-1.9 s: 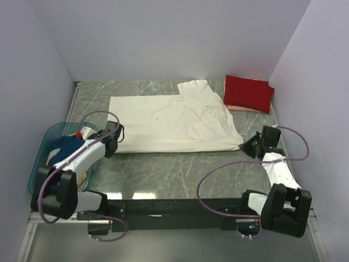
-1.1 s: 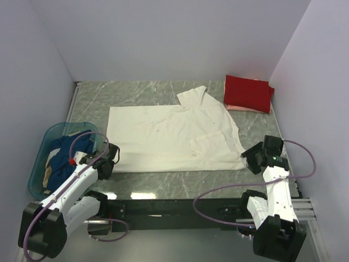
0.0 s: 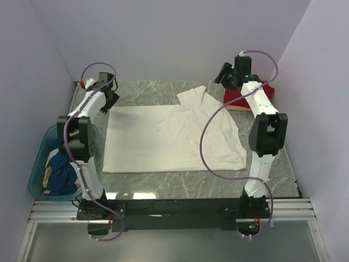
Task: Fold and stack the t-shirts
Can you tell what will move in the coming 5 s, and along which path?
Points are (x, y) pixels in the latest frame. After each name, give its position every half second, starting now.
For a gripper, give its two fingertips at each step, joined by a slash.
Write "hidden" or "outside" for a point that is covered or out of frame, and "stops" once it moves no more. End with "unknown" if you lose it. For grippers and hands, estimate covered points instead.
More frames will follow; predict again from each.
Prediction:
white t-shirt: (173, 135) (173, 135) (173, 135) (173, 135) (173, 135) (173, 135) (173, 136) (173, 136) (173, 137) (173, 142) (174, 145)
robot's left gripper: (106, 111)/(113, 102) (109, 108)/(115, 102) (110, 109)/(113, 106) (112, 108)/(112, 108) (112, 108)/(112, 108) (111, 107)/(111, 107) (111, 107)/(111, 107) (110, 108)/(110, 108) (108, 108)/(108, 108) (105, 116)/(105, 116) (105, 131)/(105, 131)
robot's right gripper: (215, 82)/(223, 86) (205, 81)/(213, 84) (204, 83)/(212, 86) (205, 87)/(212, 92) (202, 89)/(206, 93) (203, 92)/(203, 92) (208, 87)/(208, 87) (211, 89)/(211, 89) (216, 94)/(216, 94) (221, 108)/(221, 108) (223, 131)/(223, 131)

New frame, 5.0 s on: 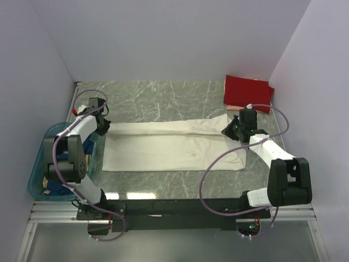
robot's left gripper: (105, 131)/(105, 131) (105, 134)/(105, 134) (105, 134)/(105, 134) (105, 136)/(105, 136) (101, 137)/(109, 125) (121, 134)/(128, 128) (133, 140)/(139, 135) (133, 140)/(139, 136) (133, 140)/(139, 136) (133, 140)/(139, 136) (136, 139)/(143, 135)
robot's right gripper: (223, 132)/(223, 132) (223, 136)/(223, 136) (223, 142)/(223, 142) (223, 145)/(223, 145) (219, 143)/(226, 147) (213, 128)/(221, 132) (196, 127)/(205, 129) (195, 131)/(200, 132) (197, 135)/(197, 135) (195, 147)/(195, 147) (188, 150)/(195, 151)

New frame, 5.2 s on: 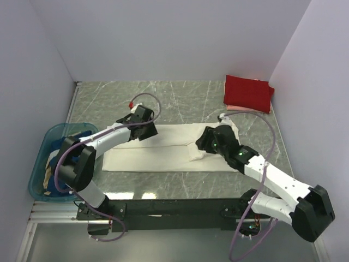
robot's left gripper: (148, 136)/(156, 133) (184, 139)/(192, 139) (190, 148)/(197, 148) (189, 151)/(195, 151) (190, 153)/(193, 153) (188, 153)/(188, 153) (182, 146)/(189, 146) (166, 128)/(171, 126) (161, 129)/(166, 128) (158, 130)/(162, 128) (156, 132)/(161, 130)
robot's right gripper: (197, 142)/(205, 143) (216, 136)/(223, 138) (216, 154)/(219, 155) (216, 158)/(219, 159) (216, 157)/(219, 159) (216, 158)/(219, 160) (220, 143)/(227, 147) (227, 125)/(234, 130) (227, 119)/(231, 122) (227, 117)/(230, 120) (228, 120)/(228, 120)

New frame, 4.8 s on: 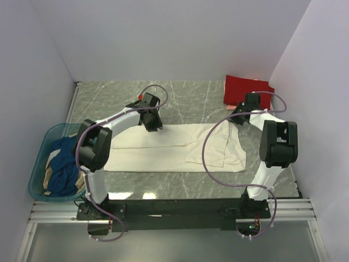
robot's left gripper: (157, 130)/(162, 129) (155, 136)/(159, 134) (154, 136)/(159, 134) (154, 136)/(159, 133) (173, 136)/(181, 135) (205, 151)/(214, 154) (213, 162)/(221, 166) (216, 161)/(224, 165) (218, 162)/(220, 163) (215, 161)/(215, 161) (209, 158)/(209, 158)
robot's right gripper: (228, 119)/(228, 119) (232, 122)/(232, 122) (237, 125)/(237, 125) (235, 131)/(237, 132) (238, 124)/(242, 128) (244, 122)/(248, 126) (247, 120)/(250, 124) (246, 120)/(249, 125) stops

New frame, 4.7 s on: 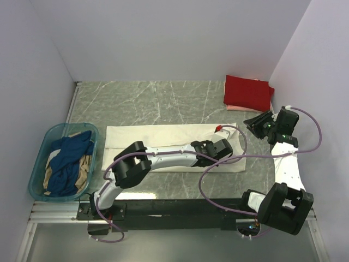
white t-shirt: (174, 148) (174, 148) (174, 148) (174, 148) (174, 148) (174, 149) (173, 154) (169, 153) (168, 155) (168, 155) (172, 147)
robot's left gripper: (212, 159)/(212, 159) (205, 160)/(205, 160) (199, 159)/(206, 162) (179, 141)/(183, 141) (157, 158)/(160, 158) (156, 162)/(159, 162) (166, 172)/(169, 172) (192, 169)/(195, 168) (172, 167)/(175, 167) (166, 183)/(167, 183) (179, 179)/(181, 179)
robot's right gripper: (245, 121)/(247, 126) (245, 122)/(247, 126) (244, 125)/(247, 129) (220, 134)/(224, 138) (209, 146)/(213, 149) (207, 140)/(212, 142) (195, 130)/(200, 131) (180, 116)/(185, 116) (192, 117)/(199, 118) (200, 132)/(203, 133) (194, 119)/(196, 119)

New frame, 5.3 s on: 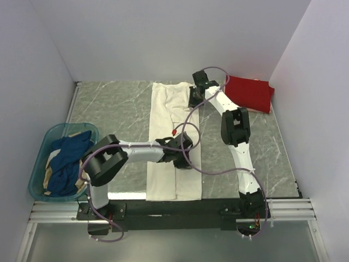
robot's left gripper: (189, 168)/(191, 168) (189, 149)/(194, 148) (177, 123)/(181, 122) (180, 129)/(183, 128) (183, 117)/(190, 116) (181, 110)/(189, 110) (186, 107)/(195, 109) (187, 106)/(192, 107) (183, 106)/(183, 106) (145, 89)/(145, 89) (138, 103)/(141, 102)
robot's right gripper: (189, 108)/(191, 108) (190, 101)/(198, 103) (203, 115)/(209, 118) (192, 152)/(199, 153) (198, 155)/(205, 157) (203, 156)/(210, 158) (204, 157)/(211, 159) (205, 157)/(212, 159) (204, 158)/(211, 159) (201, 158)/(208, 160) (200, 159)/(207, 160)

